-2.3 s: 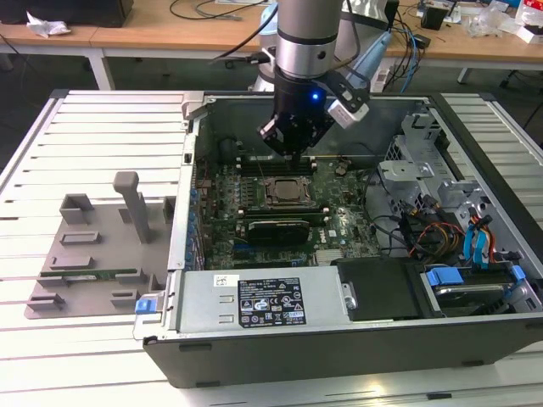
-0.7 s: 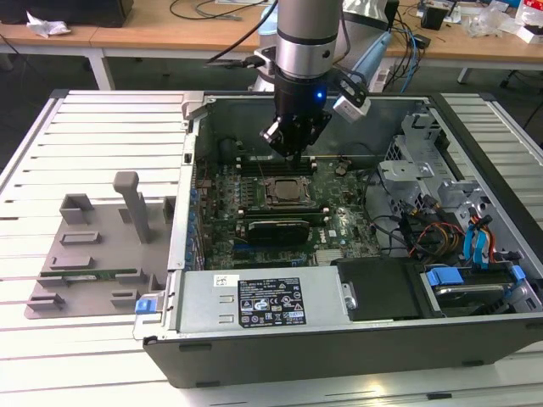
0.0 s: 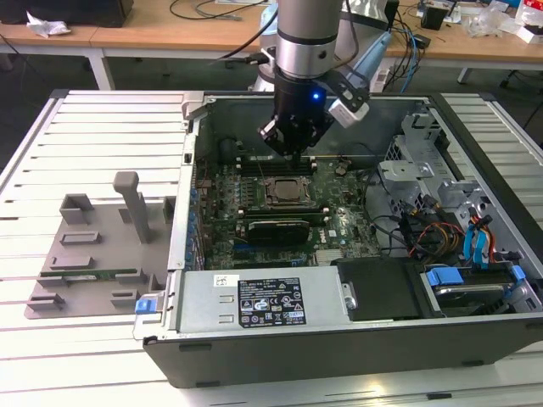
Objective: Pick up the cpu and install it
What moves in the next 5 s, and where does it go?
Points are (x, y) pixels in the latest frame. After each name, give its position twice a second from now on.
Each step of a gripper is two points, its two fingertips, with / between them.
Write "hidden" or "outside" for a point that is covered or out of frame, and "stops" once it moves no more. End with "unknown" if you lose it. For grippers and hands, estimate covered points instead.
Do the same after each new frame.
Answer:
gripper: (292, 172)/(291, 172) (291, 172)/(291, 172) (291, 172)/(291, 172) (291, 172)/(291, 172) (291, 172)/(291, 172) (291, 171)/(290, 171) (291, 165)/(291, 165) (291, 162)/(291, 162) (288, 162)/(287, 162) (283, 162)/(282, 162) (280, 162)/(280, 162)

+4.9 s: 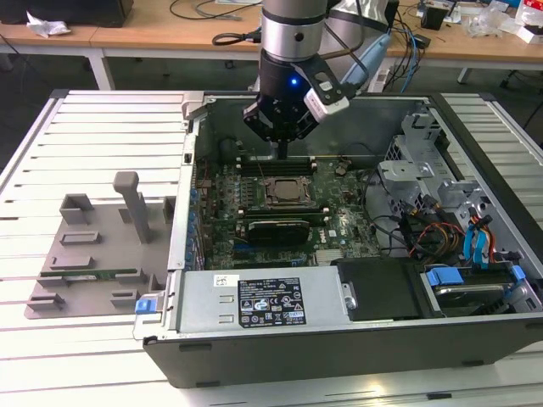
gripper: (281, 162)/(281, 162) (275, 162)/(275, 162) (267, 162)/(267, 162) (263, 162)/(263, 163) (259, 163)/(259, 163) (258, 163)/(257, 163) (252, 161)/(252, 161) (249, 161)/(249, 161) (248, 159)/(248, 159) (248, 159)/(248, 159) (255, 159)/(255, 159)

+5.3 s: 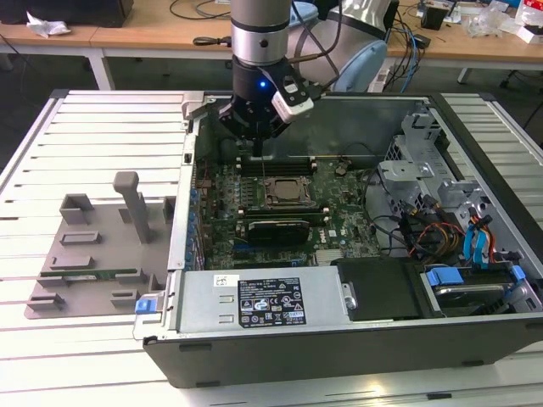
metal CPU socket lever: (263, 163) (277, 168) (281, 169) stops
gripper: (258, 159)/(258, 159) (265, 158)/(265, 158) (270, 158)/(270, 158) (275, 158)/(275, 158) (282, 158)/(282, 158) (288, 158)/(288, 158) (293, 158)/(292, 158) (298, 158)/(298, 158) (303, 158)/(302, 158) (317, 158)/(317, 158) (293, 162)/(292, 162)

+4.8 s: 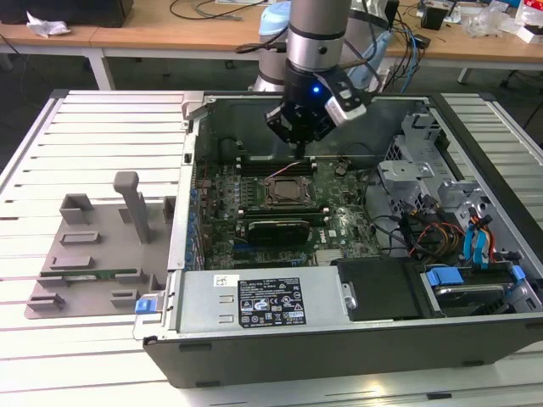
gripper: (303, 159)/(302, 159) (282, 166)/(282, 166) (276, 171)/(276, 171) (275, 170)/(275, 170) (277, 171)/(276, 171) (280, 171)/(280, 171) (286, 172)/(286, 172) (290, 172)/(290, 172) (291, 174)/(291, 174) stops

